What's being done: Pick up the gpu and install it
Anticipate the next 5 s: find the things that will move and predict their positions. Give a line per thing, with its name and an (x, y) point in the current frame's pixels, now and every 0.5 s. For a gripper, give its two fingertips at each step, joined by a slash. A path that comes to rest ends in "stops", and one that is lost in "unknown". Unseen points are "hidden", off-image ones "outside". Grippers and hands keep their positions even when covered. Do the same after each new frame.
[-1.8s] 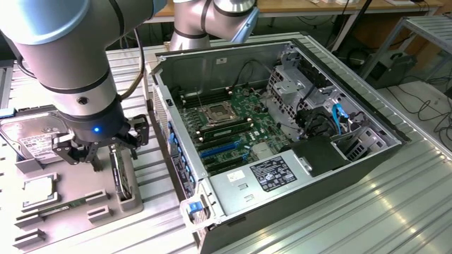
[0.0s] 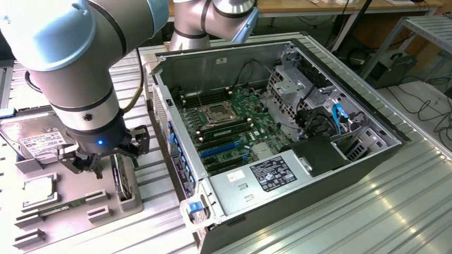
gripper: (134, 164)/(102, 174) (131, 167)/(107, 175) (129, 169)/(110, 175) (125, 171)/(115, 173) (125, 171)/(115, 173) (125, 170)/(115, 173) (124, 169)/(115, 172) (123, 166)/(114, 169) (123, 165)/(113, 168) (122, 164)/(113, 167) (123, 168)/(113, 171)

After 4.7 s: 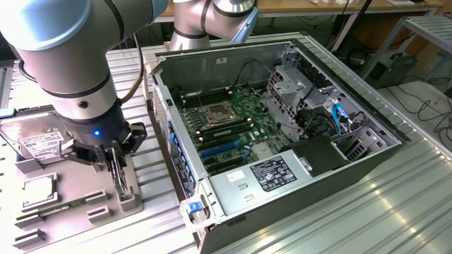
graphics card: (119, 171) (118, 170) (118, 170) (117, 169) (117, 168) (116, 167) (115, 165) (114, 164) (113, 162) stops

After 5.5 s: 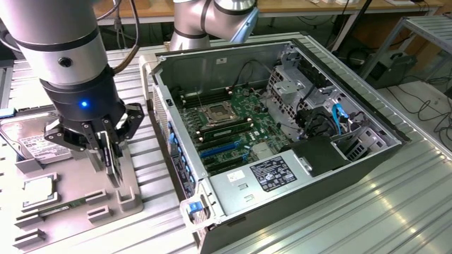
graphics card: (112, 158) (110, 156) (109, 155) (109, 153) (108, 151) (107, 149) (106, 147) (105, 145) (105, 143) (104, 141) (103, 139)
gripper: (118, 154)/(107, 157) (117, 152)/(106, 155) (117, 150)/(105, 153) (116, 148)/(104, 151) (115, 146)/(104, 149) (115, 144)/(103, 147) (114, 143)/(102, 146) (114, 142)/(102, 145) (113, 141)/(101, 144) (112, 138)/(100, 141) (112, 136)/(99, 139)

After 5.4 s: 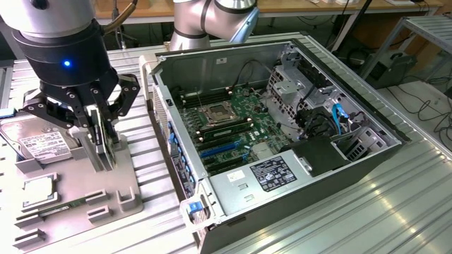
graphics card: (102, 137) (101, 132) (99, 128) (97, 124) (96, 121) (95, 118) (94, 115) (93, 113) (91, 110) (89, 105) (87, 99)
gripper: (111, 134)/(98, 137) (110, 132)/(97, 135) (109, 128)/(96, 131) (107, 124)/(94, 127) (106, 120)/(92, 123) (105, 117)/(91, 120) (104, 114)/(90, 117) (103, 112)/(89, 115) (102, 110)/(88, 113) (101, 105)/(86, 108) (98, 98)/(83, 101)

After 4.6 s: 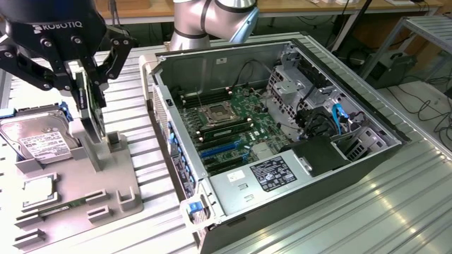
graphics card: (89, 104) (87, 98) (89, 94) (96, 93) (101, 92) (106, 91) (110, 90) (114, 89) (117, 89) (121, 88) (124, 87)
gripper: (100, 104)/(85, 107) (97, 95)/(82, 98) (98, 93)/(83, 96) (107, 92)/(91, 94) (110, 91)/(95, 94) (115, 90)/(100, 93) (118, 90)/(104, 93) (121, 89)/(107, 92) (124, 89)/(110, 92) (127, 88)/(113, 91) (130, 88)/(116, 91)

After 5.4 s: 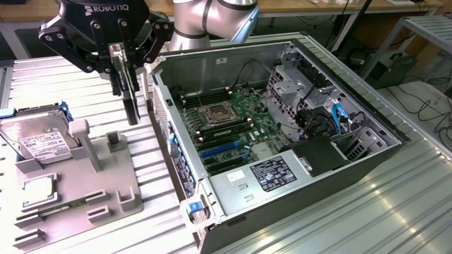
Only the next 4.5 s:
graphics card: (127, 87) (130, 86) (134, 86) (138, 85) (142, 84) (148, 84) (152, 83) (156, 83) (159, 82) (162, 82)
gripper: (134, 87)/(120, 90) (136, 87)/(123, 90) (139, 87)/(125, 89) (143, 86)/(130, 89) (147, 86)/(133, 88) (154, 85)/(141, 87) (156, 84)/(143, 87) (159, 84)/(146, 86) (161, 84)/(149, 86) (164, 83)/(151, 86)

